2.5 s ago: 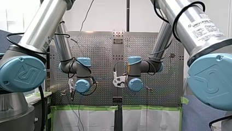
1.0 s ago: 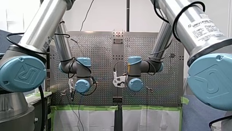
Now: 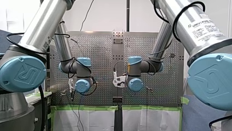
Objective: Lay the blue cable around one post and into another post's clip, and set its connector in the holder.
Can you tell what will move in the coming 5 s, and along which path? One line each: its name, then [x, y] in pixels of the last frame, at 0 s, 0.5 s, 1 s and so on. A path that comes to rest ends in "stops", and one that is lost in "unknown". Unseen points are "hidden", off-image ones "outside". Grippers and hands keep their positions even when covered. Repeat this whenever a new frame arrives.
robot's right gripper: [126, 78] [126, 78] [126, 78] [126, 78] [126, 78] [126, 78] [126, 78] [126, 78] [126, 78] [126, 78] [123, 87]

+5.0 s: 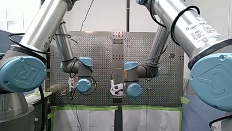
blue cable: [82, 98] [82, 97] [82, 93] [82, 89] [79, 83] [77, 78] [74, 74] [73, 71] [71, 70] stops
robot's left gripper: [90, 80] [90, 80] [90, 73] [88, 64] [82, 58] [78, 50] [72, 40] [67, 29] [64, 28] [58, 29] [59, 32]
robot's right gripper: [123, 87] [123, 87] [121, 76] [120, 61] [117, 45] [114, 39] [113, 34] [111, 32] stops

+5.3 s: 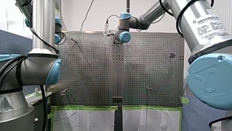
blue cable: [70, 71] [71, 73] [71, 75] [72, 77] [74, 78] [77, 77] [82, 76] [86, 75] [91, 74] [95, 74] [99, 74]
robot's left gripper: [61, 35] [64, 38] [65, 42] [67, 46] [70, 51] [70, 54] [72, 59] [71, 59] [70, 55] [71, 58] [70, 58]
robot's right gripper: [111, 33] [111, 36] [113, 41] [115, 50] [118, 57] [125, 62] [134, 67] [142, 74] [146, 89] [157, 103] [166, 107]

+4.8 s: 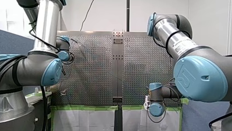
blue cable: [98, 74] [101, 74] [103, 73] [105, 74] stops
robot's left gripper: [70, 58] [70, 58] [70, 58] [70, 58] [70, 58] [70, 58] [70, 58] [70, 58] [69, 59] [62, 53] [57, 39]
robot's right gripper: [162, 106] [169, 106] [173, 98] [179, 105] [185, 108] [182, 112] [177, 106] [174, 97] [174, 93] stops

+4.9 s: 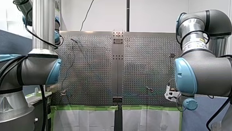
robot's left gripper: [57, 41] [62, 28] [68, 15] [70, 17] [70, 26] [70, 27] [69, 31] [66, 31] [66, 31] [67, 30] [75, 32]

